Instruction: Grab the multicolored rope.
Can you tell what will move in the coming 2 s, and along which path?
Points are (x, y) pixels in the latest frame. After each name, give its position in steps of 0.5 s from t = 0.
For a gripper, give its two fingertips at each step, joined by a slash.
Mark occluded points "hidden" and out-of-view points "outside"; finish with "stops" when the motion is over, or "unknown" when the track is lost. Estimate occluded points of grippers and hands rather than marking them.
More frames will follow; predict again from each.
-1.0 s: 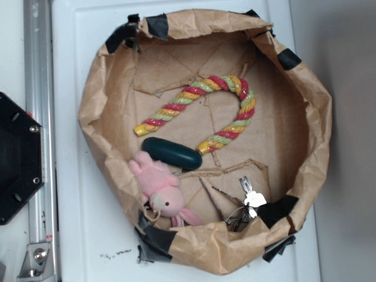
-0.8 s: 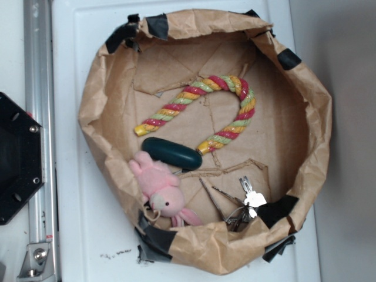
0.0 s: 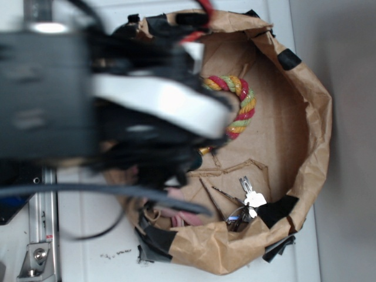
black robot gripper: (167, 132)/(167, 79) (203, 127)/(219, 82) (226, 109)/(254, 85) (233, 107)/(254, 89) (239, 105)/(254, 93)

